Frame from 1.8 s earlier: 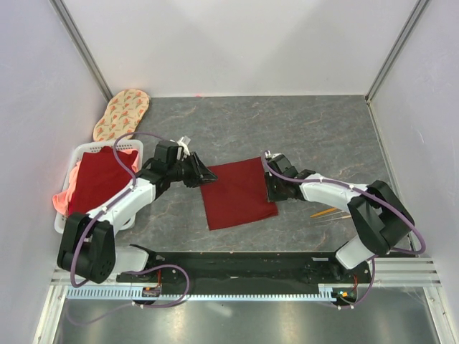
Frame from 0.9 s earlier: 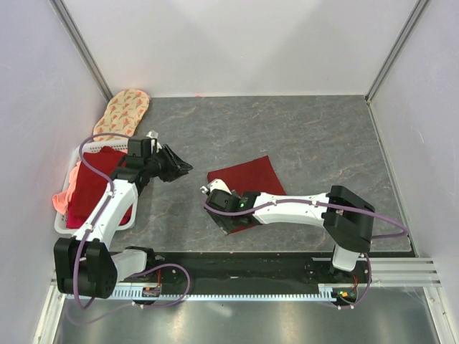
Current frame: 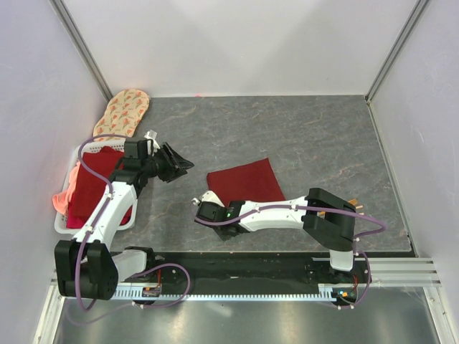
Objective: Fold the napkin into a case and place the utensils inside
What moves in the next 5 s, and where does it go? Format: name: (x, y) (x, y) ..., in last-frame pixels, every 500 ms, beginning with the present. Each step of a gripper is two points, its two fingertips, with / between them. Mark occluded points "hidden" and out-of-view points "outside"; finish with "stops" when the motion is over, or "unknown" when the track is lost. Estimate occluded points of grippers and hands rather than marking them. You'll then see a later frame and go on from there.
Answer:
dark red napkin: (248, 196) (247, 194) (250, 193) (252, 193) (254, 193) (253, 194) (248, 196) (252, 196) (256, 196) (253, 198) (239, 201)
robot's left gripper: (186, 171)/(192, 165) (193, 176)/(201, 168) (199, 179)/(207, 170) (201, 185)/(208, 176) (207, 190)/(214, 182) (212, 183)/(213, 182) (210, 182)/(210, 182) (223, 172)/(223, 172) (237, 173)/(237, 173) (234, 174)/(234, 174) (206, 174)/(206, 174)
robot's right gripper: (226, 231)/(229, 229) (227, 222)/(227, 222) (233, 216)/(233, 216) (241, 208)/(242, 208) (243, 207)/(244, 207) (243, 211)/(243, 211) (237, 234)/(237, 234) (242, 229)/(242, 229) (252, 230)/(252, 230) (243, 232)/(243, 232) (217, 234)/(217, 234)

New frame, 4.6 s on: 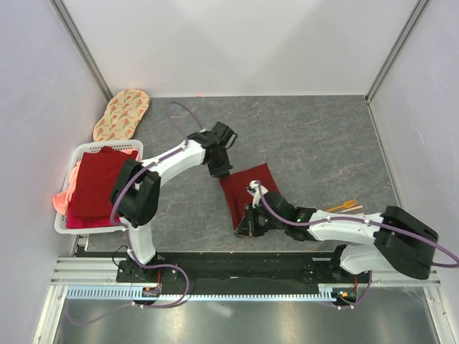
dark red napkin: (252, 198) (237, 201) (243, 200) (249, 198) (251, 193) stops
robot's left gripper: (227, 176)/(227, 176) (209, 174)/(209, 174) (229, 176)/(229, 176) (236, 176)/(236, 176) (238, 168)/(238, 168) (238, 167)/(238, 167) (240, 166)/(240, 166) (244, 166)/(244, 166) stops
robot's right gripper: (235, 234)/(235, 234) (218, 235)/(218, 235) (243, 234)/(243, 234) (249, 233)/(251, 233) (248, 204)/(260, 203) (247, 180)/(247, 180) (242, 181)/(242, 181) (240, 180)/(240, 180) (248, 176)/(248, 176) (249, 181)/(249, 181) (249, 181)/(249, 181)

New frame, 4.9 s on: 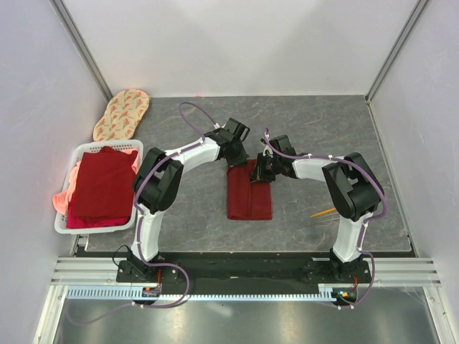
robot's left gripper: (246, 164)/(246, 164) (247, 164)/(247, 164) (247, 165)/(247, 165) (243, 168)/(251, 164) (239, 158)/(244, 156) (240, 194)/(240, 194) (237, 207)/(237, 207) stops
robot's right gripper: (249, 181)/(249, 181) (254, 180)/(254, 180) (247, 177)/(253, 177) (249, 179)/(249, 179) (249, 179)/(249, 179) (247, 179)/(247, 179) (246, 178)/(249, 179) (244, 159)/(247, 160) (243, 164)/(243, 164) (246, 163)/(246, 163) (249, 162)/(249, 162)

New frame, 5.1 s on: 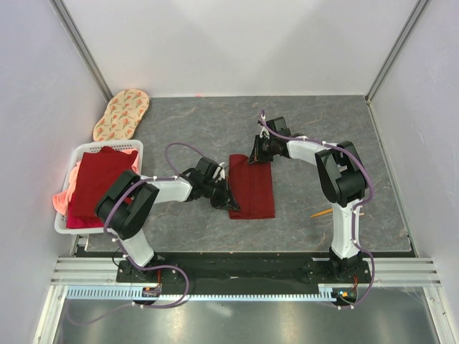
robot's left gripper: (239, 208)/(239, 208) (239, 214)/(239, 214) (239, 213)/(239, 213) (234, 182)/(234, 182) (240, 179)/(240, 179) (235, 208)/(235, 208) (235, 173)/(235, 173) (235, 177)/(235, 177) (237, 187)/(237, 187) (232, 209)/(232, 209) (232, 218)/(232, 218)
robot's right gripper: (249, 162)/(249, 162) (249, 162)/(249, 162) (248, 162)/(248, 162) (248, 162)/(248, 162) (248, 162)/(248, 162) (248, 163)/(248, 163) (250, 164)/(250, 164) (247, 164)/(248, 164) (240, 211)/(241, 211) (235, 190)/(235, 190) (232, 188)/(232, 188)

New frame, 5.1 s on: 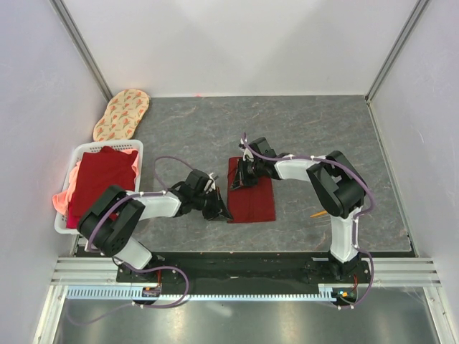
robot's left gripper: (232, 218)/(232, 218) (231, 210)/(243, 208) (269, 214)/(281, 217) (270, 212)/(278, 216) (270, 216)/(275, 219) (268, 218)/(268, 218) (264, 220)/(264, 220) (265, 220)/(265, 220) (268, 221)/(268, 221) (259, 217)/(268, 219) (239, 193)/(239, 193)
robot's right gripper: (232, 188)/(232, 188) (247, 172)/(259, 173) (296, 189)/(314, 199) (308, 187)/(325, 198) (304, 189)/(321, 200) (290, 192)/(306, 201) (272, 192)/(284, 199) (268, 192)/(273, 195) (269, 190)/(269, 190) (268, 184)/(268, 184) (266, 182)/(266, 182)

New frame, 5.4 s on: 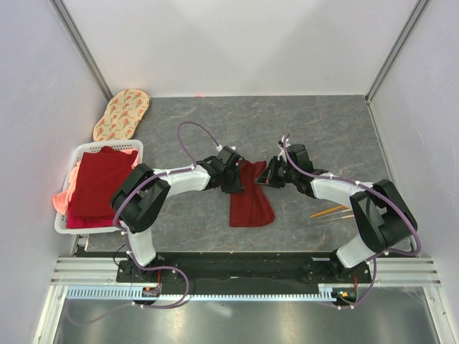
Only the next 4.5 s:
robot's left gripper: (243, 191)/(243, 191) (246, 191)/(246, 191) (236, 191)/(236, 191) (238, 194)/(238, 194) (238, 195)/(238, 195) (236, 172)/(242, 170) (237, 168)/(247, 166) (241, 168)/(245, 167) stops
robot's right gripper: (256, 181)/(256, 181) (246, 183)/(246, 183) (247, 182)/(247, 182) (243, 184)/(243, 184) (241, 185)/(241, 185) (239, 186)/(240, 186) (238, 187)/(239, 188) (238, 188)/(239, 188) (238, 184)/(248, 185) (238, 176)/(245, 176)

